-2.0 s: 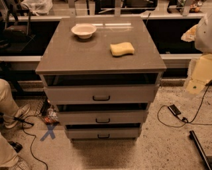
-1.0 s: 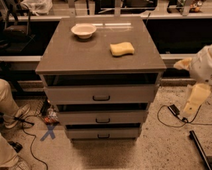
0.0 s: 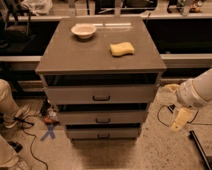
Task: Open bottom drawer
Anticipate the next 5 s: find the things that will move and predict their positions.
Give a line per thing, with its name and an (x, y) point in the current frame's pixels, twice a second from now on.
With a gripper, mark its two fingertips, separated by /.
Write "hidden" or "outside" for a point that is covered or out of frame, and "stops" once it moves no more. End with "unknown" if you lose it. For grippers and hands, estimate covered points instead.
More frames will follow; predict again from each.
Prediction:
robot gripper with yellow fingers: (164, 87)/(174, 130) (156, 96)/(165, 139) (144, 108)/(153, 147) (136, 118)/(144, 154) (134, 122)/(142, 157) (132, 130)/(139, 162) (130, 135)/(136, 166) (128, 135)/(135, 164) (126, 133)/(133, 161) (125, 131)/(132, 158) (124, 128)/(130, 156)

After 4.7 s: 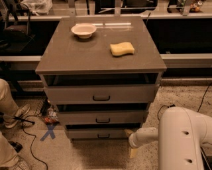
grey drawer with black handle: (103, 132) (103, 132) (103, 132) (103, 132) (103, 132) (103, 134) (103, 135) stops
robot gripper with yellow fingers: (125, 130)/(131, 157) (123, 128)/(129, 155) (123, 126)/(127, 152) (123, 125)/(126, 148) (123, 126)/(123, 140) (124, 130)/(124, 140) (125, 131)/(125, 141) (125, 133)/(125, 142) (126, 134)/(126, 143) (126, 134)/(126, 144) (127, 131)/(127, 149)

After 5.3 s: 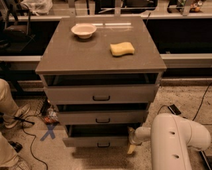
grey drawer with black handle: (103, 136) (103, 137) (103, 137) (103, 138) (103, 139) (103, 141) stops
robot gripper with yellow fingers: (128, 127)/(129, 153) (127, 130)/(128, 153) (127, 133)/(127, 152) (126, 136)/(127, 152) (127, 140)/(127, 152) (127, 142)/(127, 152) (128, 143)/(127, 154) (128, 143)/(127, 154) (128, 143)/(128, 160) (125, 141)/(129, 169) (123, 144)/(128, 169)

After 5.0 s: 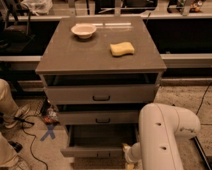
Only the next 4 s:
grey drawer with black handle: (103, 141) (103, 142) (103, 144) (103, 146) stops
robot gripper with yellow fingers: (123, 144)/(128, 169) (123, 145)/(125, 168) (123, 149)/(123, 164) (123, 152)/(123, 162) (123, 153)/(124, 163) stops

